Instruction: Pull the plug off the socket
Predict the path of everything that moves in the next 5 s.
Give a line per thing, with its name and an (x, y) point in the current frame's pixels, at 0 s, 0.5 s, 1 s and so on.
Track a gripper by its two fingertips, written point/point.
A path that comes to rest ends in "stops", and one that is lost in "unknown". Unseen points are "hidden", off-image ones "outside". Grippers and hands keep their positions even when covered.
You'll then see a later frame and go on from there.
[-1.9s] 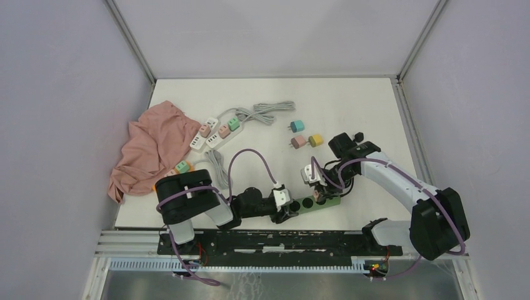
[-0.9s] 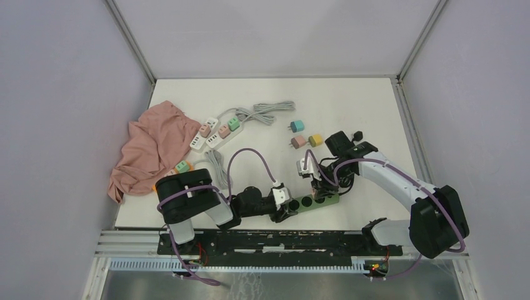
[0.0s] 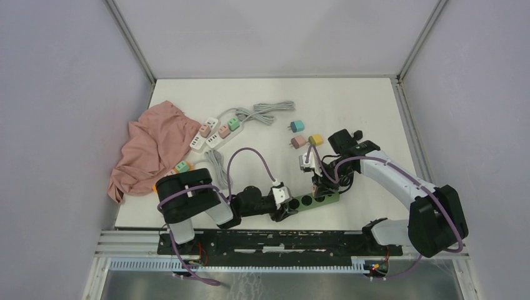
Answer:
dusty pink plug: (317, 191) (317, 190) (317, 190) (311, 187) (316, 168) (318, 148) (312, 130) (309, 129) stops
robot's left gripper: (294, 199)/(298, 211) (294, 199)/(298, 211) (294, 199)/(298, 211) (294, 201)/(297, 212) (293, 198)/(298, 213) (291, 188)/(300, 205) (284, 183)/(296, 199) (281, 183)/(293, 198) (279, 182)/(291, 198) (278, 178)/(291, 193) (274, 175)/(286, 188)
robot's right gripper: (314, 195)/(313, 188) (314, 193)/(313, 187) (314, 194)/(313, 187) (308, 192)/(307, 186) (314, 168)/(315, 162) (315, 147)/(319, 144) (309, 121)/(313, 121) (305, 125)/(314, 125) (312, 120)/(320, 114) (314, 169)/(315, 147) (318, 183)/(315, 159)

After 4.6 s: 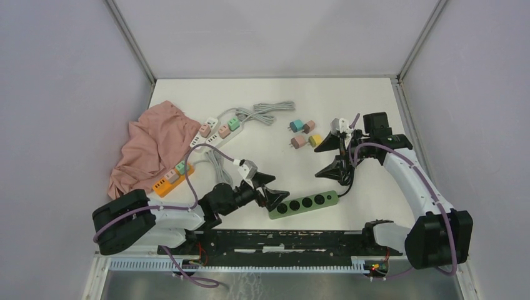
green power strip: (303, 204) (303, 204) (303, 204) (303, 204) (303, 204) (303, 204) (304, 205) (311, 191) (322, 173) (333, 154) (341, 132)
robot's left gripper: (276, 177)/(289, 191) (273, 174)/(286, 186) (270, 173)/(283, 183) (262, 174)/(277, 180) (250, 169)/(268, 173) (245, 170)/(263, 173) (243, 170)/(260, 172) (242, 169)/(259, 172) stops
robot's right gripper: (315, 174)/(315, 151) (318, 186)/(315, 162) (319, 198)/(312, 175) (316, 204)/(307, 181) (309, 212)/(298, 191) (306, 217)/(294, 199) (302, 211)/(296, 200) (309, 196)/(305, 185) (319, 176)/(320, 165) (331, 154)/(337, 146) (337, 128)/(346, 125)

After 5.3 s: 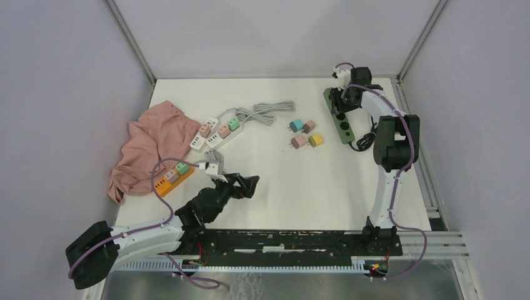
white power strip: (224, 134) (224, 134) (224, 134) hidden (224, 134) (225, 134) (233, 139) (256, 161) (279, 182) (290, 191) (289, 191)
pink plug: (224, 131) (224, 131) (224, 131) hidden (224, 131) (225, 131) (233, 137) (256, 159) (280, 180) (291, 188) (291, 188)
green plug: (234, 123) (234, 123) (234, 123) hidden (234, 123) (234, 124) (241, 128) (265, 148) hidden hidden (295, 175)
teal plug: (296, 126) (296, 126) (296, 126) (296, 126) (296, 126) (296, 126) (296, 126) (297, 126) (304, 130) (309, 134) (309, 134)
robot's left gripper: (240, 173)/(257, 176) (244, 165)/(263, 169) (238, 147)/(257, 148) (226, 134)/(247, 133) (226, 106)/(245, 113) (229, 123)/(238, 129) (232, 125)/(238, 128) (259, 145)/(265, 148) (286, 170)/(292, 173) (294, 172)/(306, 178) (276, 171)/(288, 178)
robot's right gripper: (334, 112)/(343, 109) (333, 109)/(349, 103) (332, 104)/(351, 95) (320, 141)/(330, 130) (321, 144)/(329, 131) stops

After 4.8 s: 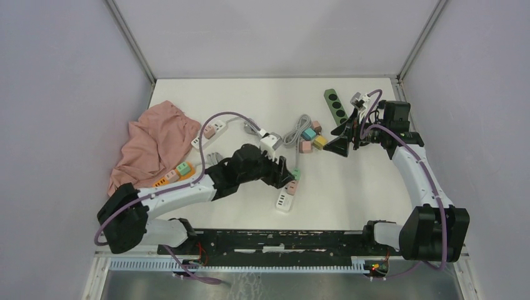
white power strip: (289, 191) (289, 191) (289, 191) (289, 191) (289, 191) (297, 191) (305, 191) (319, 186) (319, 186) (319, 186) (316, 192)
pink plug: (291, 188) (291, 188) (291, 188) (291, 188) (291, 188) (299, 187) (308, 186) (323, 179) (323, 181) (322, 181) (318, 185)
green plug: (295, 175) (295, 175) (295, 175) (295, 175) (295, 175) (299, 174) (304, 173) (315, 169) hidden (313, 171) (307, 179)
robot's left gripper: (282, 169)/(294, 177) (262, 180)/(274, 186) (265, 186)/(274, 190) (265, 191)/(272, 194) (264, 197)/(269, 199) (268, 200)/(271, 202) (297, 201)/(299, 203) (308, 197)/(313, 201) (276, 180)/(287, 188) (261, 177)/(274, 184) (255, 176)/(268, 183)
robot's right gripper: (324, 146)/(331, 132) (324, 146)/(331, 133) (324, 146)/(331, 133) (324, 146)/(331, 133) (323, 146)/(331, 133) (323, 146)/(331, 133) (324, 147)/(331, 133) (323, 152)/(334, 139) (308, 176)/(317, 158) (311, 175)/(315, 166) (306, 183)/(306, 174)

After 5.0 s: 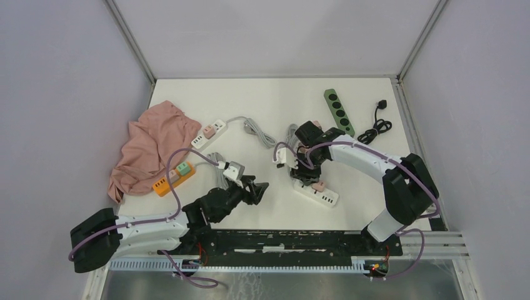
white power strip: (316, 193) (316, 199) (317, 203) (317, 204) (317, 204) (317, 204) (315, 202) (311, 201) stops
pink plug: (318, 186) (318, 192) (318, 196) (318, 196) (318, 196) (318, 196) (315, 193) (311, 193) stops
green plug: (306, 181) hidden hidden hidden (305, 195) (305, 195) (302, 193) (297, 194) stops
robot's left gripper: (255, 176)/(268, 183) (252, 178)/(264, 185) (258, 182)/(271, 194) (272, 186)/(284, 205) (292, 184)/(299, 207) (306, 188)/(308, 200) (304, 190)/(305, 197) (296, 191)/(298, 198) stops
robot's right gripper: (306, 184)/(305, 175) (305, 198)/(301, 189) (311, 198)/(306, 178) (320, 194)/(315, 169) (321, 196)/(315, 171) (321, 196)/(316, 171) (322, 197)/(318, 173) (311, 200)/(307, 181) (308, 195)/(307, 189) (307, 196)/(305, 189) (310, 198)/(308, 192)

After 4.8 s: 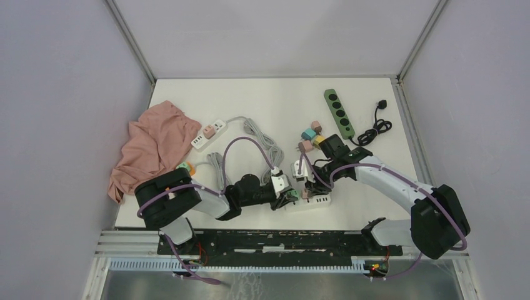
pink plug: (307, 193) (307, 192) (309, 194) (308, 191) (308, 191) (309, 187) (312, 173) (326, 150) (332, 154) stops
robot's left gripper: (295, 192)/(297, 198) (297, 193)/(299, 199) (297, 193)/(299, 199) (297, 192)/(299, 198) (297, 193)/(299, 199) (297, 193)/(299, 199) (296, 193)/(298, 199) (293, 193)/(298, 206) (291, 187)/(298, 203) (287, 179)/(296, 199) (283, 177)/(294, 197)
robot's right gripper: (308, 195)/(307, 188) (306, 196)/(305, 190) (311, 196)/(309, 190) (307, 192)/(306, 186) (310, 196)/(308, 189) (307, 190)/(306, 184) (313, 177)/(313, 171) (328, 146)/(332, 145) (333, 150)/(337, 153) (330, 143)/(338, 152) (337, 137)/(348, 141)

